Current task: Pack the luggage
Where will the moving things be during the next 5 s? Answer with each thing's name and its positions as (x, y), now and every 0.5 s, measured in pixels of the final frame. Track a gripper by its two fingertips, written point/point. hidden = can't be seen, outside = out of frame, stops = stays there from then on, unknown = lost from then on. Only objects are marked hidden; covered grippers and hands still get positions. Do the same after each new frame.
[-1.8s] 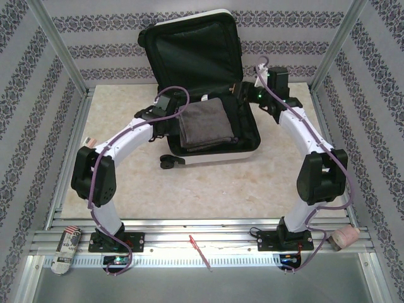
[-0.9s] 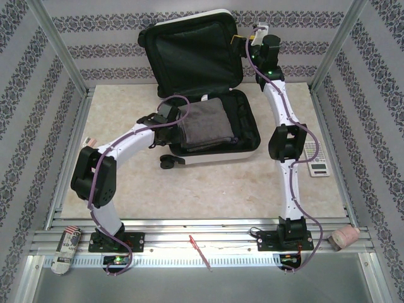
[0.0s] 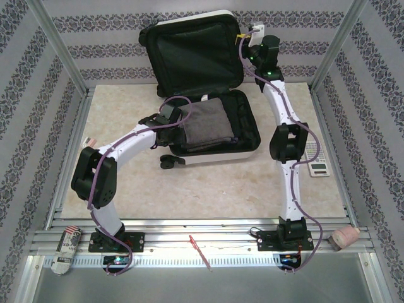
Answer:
white hard-shell suitcase: (203, 91) (205, 92) (205, 94) (208, 97) (209, 98) (209, 107) (209, 115) (208, 123) (209, 123) (211, 124) (202, 120)
robot's left gripper: (169, 139)/(181, 138) (168, 138)/(181, 137) (168, 136)/(180, 135) (155, 118)/(169, 116) (135, 113)/(151, 110) (133, 117)/(149, 114) (125, 116)/(143, 113) (125, 112)/(144, 109) (129, 114)/(144, 111) (147, 115)/(160, 112) (144, 132)/(157, 128)
robot's right gripper: (239, 36)/(239, 36) (248, 43)/(248, 43) (250, 51)/(250, 51) (257, 58)/(257, 58) (259, 62)/(259, 62) (259, 72)/(259, 72) (271, 94)/(281, 93) (281, 101)/(301, 102) (266, 107)/(281, 113) (260, 119)/(270, 126) (243, 107)/(252, 112)

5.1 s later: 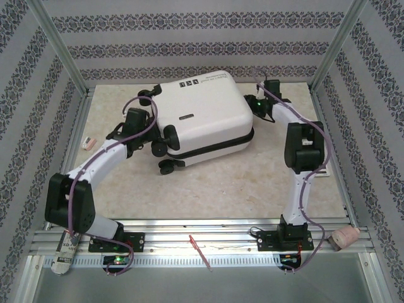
white hard-shell suitcase: (200, 120) (208, 119) (207, 120) (207, 121) (207, 121) (203, 121) (199, 122) (198, 126) stops
robot's left gripper: (143, 135)/(156, 130) (165, 150)/(179, 146) (156, 123)/(175, 120) (138, 95)/(154, 91) (133, 110)/(146, 105) (141, 114)/(153, 109) (140, 148)/(153, 142) (154, 160)/(169, 156) (142, 112)/(160, 107) (128, 86)/(141, 80) (137, 104)/(148, 97)
robot's right gripper: (239, 104)/(249, 109) (241, 87)/(250, 91) (256, 83)/(265, 90) (263, 101)/(273, 110) (261, 110)/(268, 120) (255, 109)/(261, 118) (223, 90)/(230, 97) (210, 81)/(216, 86) (253, 81)/(260, 89) (253, 119)/(266, 125) (233, 134)/(246, 138)

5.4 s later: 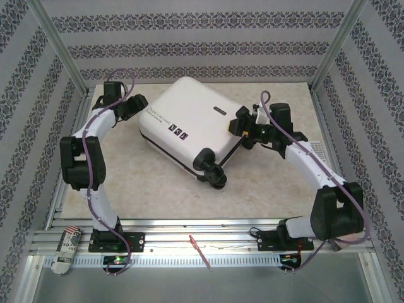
white hard-shell suitcase: (193, 129) (193, 127) (191, 124) (194, 124) (190, 122) (193, 124) (193, 124) (193, 124) (192, 124) (189, 123) (186, 122)
robot's left gripper: (135, 111)/(146, 104) (129, 127)/(140, 119) (126, 143)/(139, 134) (125, 133)/(140, 125) (122, 138)/(138, 131) (130, 134)/(146, 127) (126, 121)/(143, 115) (138, 120)/(155, 115) (141, 119)/(158, 115) (142, 121)/(159, 117) (142, 122)/(159, 118)
robot's right gripper: (228, 127)/(241, 131) (220, 101)/(233, 105) (204, 83)/(216, 85) (212, 89)/(224, 91) (201, 74)/(212, 76) (175, 78)/(181, 79) (217, 80)/(226, 84) (247, 110)/(260, 116) (247, 117)/(251, 127) (242, 111)/(243, 118) (236, 108)/(237, 115)

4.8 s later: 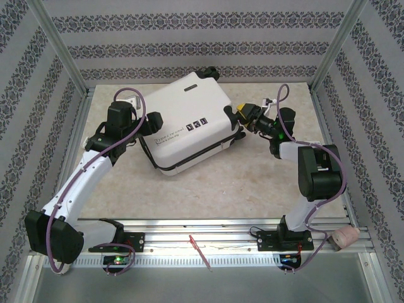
white hard-shell suitcase: (187, 122) (182, 122) (173, 123) (171, 125) stops
robot's left gripper: (142, 122)/(159, 118) (142, 122)/(159, 118) (143, 122)/(159, 118) (149, 124)/(165, 120) (154, 122)/(170, 119) (169, 105)/(187, 107) (210, 91)/(224, 101) (220, 107)/(230, 120) (223, 111)/(230, 123) (223, 112)/(227, 119) (221, 109)/(226, 116)
robot's right gripper: (237, 107)/(238, 114) (232, 107)/(233, 113) (220, 111)/(223, 114) (220, 111)/(223, 111) (218, 108)/(223, 106) (235, 104)/(242, 105) (232, 131)/(240, 132) (215, 153)/(222, 150) (211, 157)/(218, 154) (204, 162)/(210, 158) (200, 151)/(207, 146)

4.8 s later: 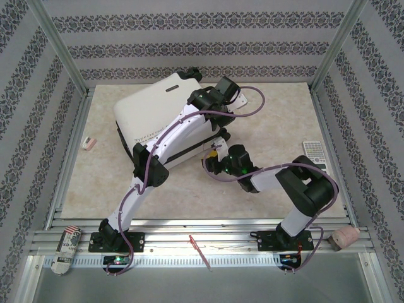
white hard-shell suitcase: (169, 123) (168, 123) (168, 122) (167, 123) (163, 127) (157, 131) (159, 132) (161, 134) stops
robot's left gripper: (222, 110)/(227, 118) (221, 108)/(226, 115) (220, 108)/(225, 115) (221, 108)/(226, 115) (217, 111)/(222, 118) (214, 115)/(219, 122) (217, 123)/(221, 129) (219, 130)/(222, 136) (219, 132)/(222, 138) (227, 145)/(227, 146) (189, 118)/(202, 127)
robot's right gripper: (202, 158)/(208, 153) (202, 145)/(205, 143) (204, 145)/(204, 145) (212, 140)/(212, 140) (215, 138)/(215, 138) (212, 140)/(212, 140) (214, 144)/(214, 144) (217, 142)/(217, 142) (215, 131)/(215, 131) (210, 109)/(210, 109) (221, 99)/(222, 99)

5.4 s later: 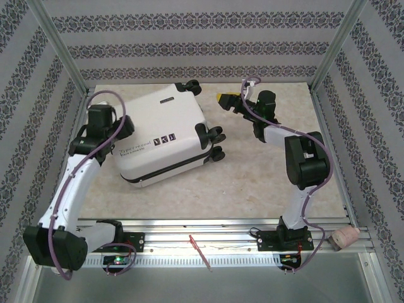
white hard-shell suitcase: (163, 134) (163, 134) (167, 125) (166, 129) (166, 129) (166, 129) (166, 129) (165, 130) (164, 130) (160, 131) (158, 130)
robot's left gripper: (109, 130)/(127, 123) (106, 137)/(121, 127) (121, 112)/(133, 104) (146, 82)/(158, 77) (137, 101)/(153, 98) (147, 135)/(165, 134) (175, 156)/(191, 154) (191, 157)/(206, 153) (200, 160)/(215, 154) (184, 161)/(199, 153) (182, 161)/(197, 152)
robot's right gripper: (218, 95)/(225, 95) (204, 110)/(209, 108) (207, 127)/(211, 125) (198, 141)/(202, 138) (212, 131)/(216, 129) (223, 107)/(231, 110) (217, 98)/(222, 103) (217, 96)/(221, 100) (214, 100)/(218, 103) (203, 118)/(207, 118) (201, 123)/(204, 121)

